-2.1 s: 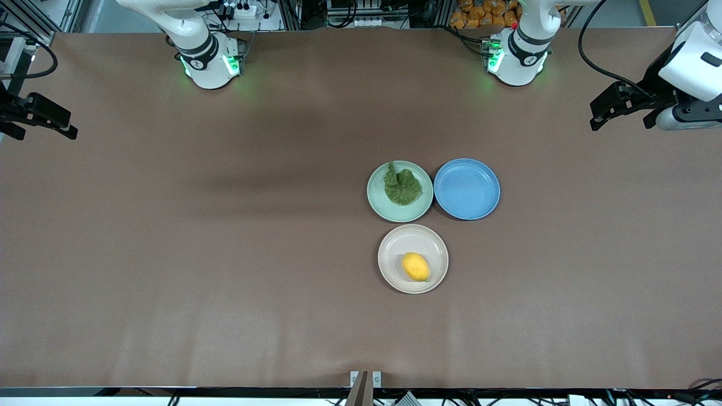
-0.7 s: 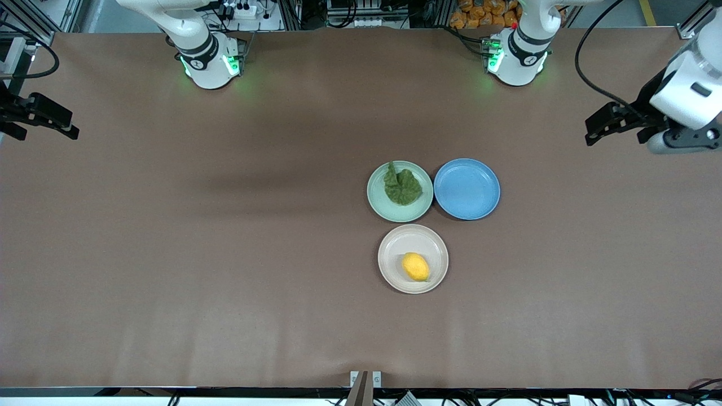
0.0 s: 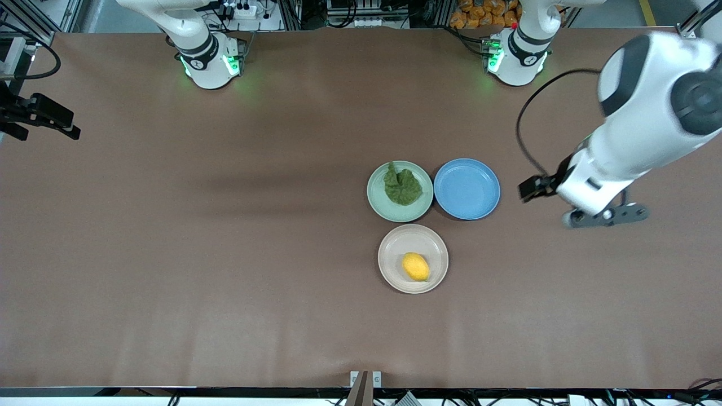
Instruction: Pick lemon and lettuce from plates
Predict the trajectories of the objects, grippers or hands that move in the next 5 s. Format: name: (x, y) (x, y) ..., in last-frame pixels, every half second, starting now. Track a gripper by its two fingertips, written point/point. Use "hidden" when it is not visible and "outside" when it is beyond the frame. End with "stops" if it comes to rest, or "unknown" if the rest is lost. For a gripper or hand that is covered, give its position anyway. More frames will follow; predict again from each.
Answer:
yellow lemon: (416, 267) (416, 267) (416, 267) (416, 267) (416, 267) (416, 267) (427, 268) (440, 270) (462, 260) (496, 236) (532, 235)
robot's left gripper: (526, 198)/(567, 194) (470, 243)/(504, 232) (435, 268)/(462, 251) (412, 277)/(436, 260) (403, 277)/(426, 261) (405, 277)/(424, 264) (409, 282)/(425, 271) (433, 289)/(449, 276) (447, 269)/(465, 256) (485, 243)/(505, 232) (532, 244)/(553, 235)
robot's right gripper: (29, 136)/(77, 135) (30, 136)/(78, 135) (69, 136)/(116, 133) (189, 137)/(233, 136) (286, 141)/(325, 143) (340, 149)/(374, 153) (358, 154)/(389, 158) (368, 163)/(400, 166) (377, 175)/(407, 177) (385, 178)/(412, 179) (392, 181)/(407, 182)

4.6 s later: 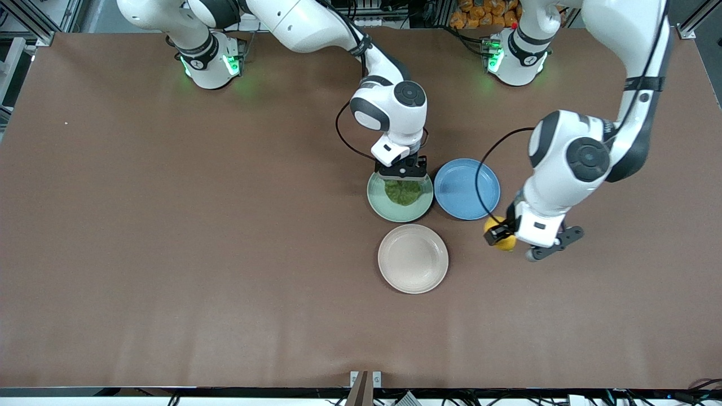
yellow lemon: (500, 233) (536, 236) (571, 238) (566, 241) (561, 244) stops
green lettuce leaf: (402, 185) (403, 189) (401, 193) (361, 200) (321, 207) (267, 216) (221, 224) (175, 232) (194, 236) (200, 240) (200, 240)
robot's left gripper: (491, 242)/(511, 232) (537, 244)/(558, 236) (561, 245)/(581, 236) (553, 248)/(572, 239) (547, 256)/(573, 245) (547, 258)/(575, 248) (531, 228)/(560, 219) (533, 203)/(564, 195) (562, 191)/(601, 186) (595, 153)/(643, 153) (615, 132)/(666, 135)
robot's right gripper: (386, 178)/(412, 179) (392, 182)/(406, 182) (397, 186)/(397, 186) (387, 186)/(387, 186) (337, 185)/(338, 185) (238, 207)/(239, 207) (150, 215)/(150, 215) (160, 226)/(160, 226) (182, 231)/(182, 231) (173, 233)/(186, 236) (115, 230)/(147, 236)

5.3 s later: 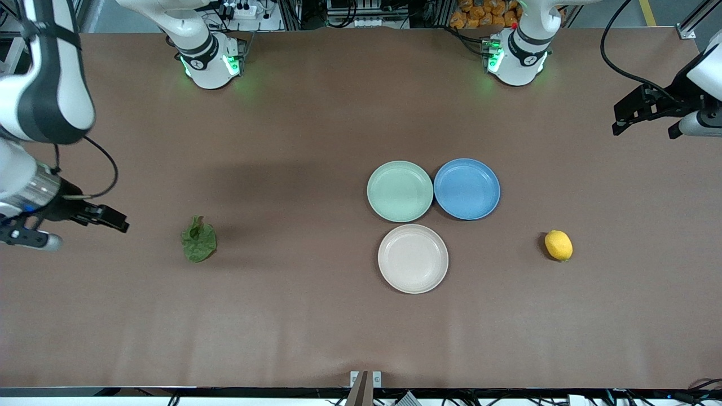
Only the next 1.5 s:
robot's right gripper: (89, 222)/(124, 229) (53, 200)/(94, 206) (18, 168)/(64, 169) (2, 153)/(52, 154)

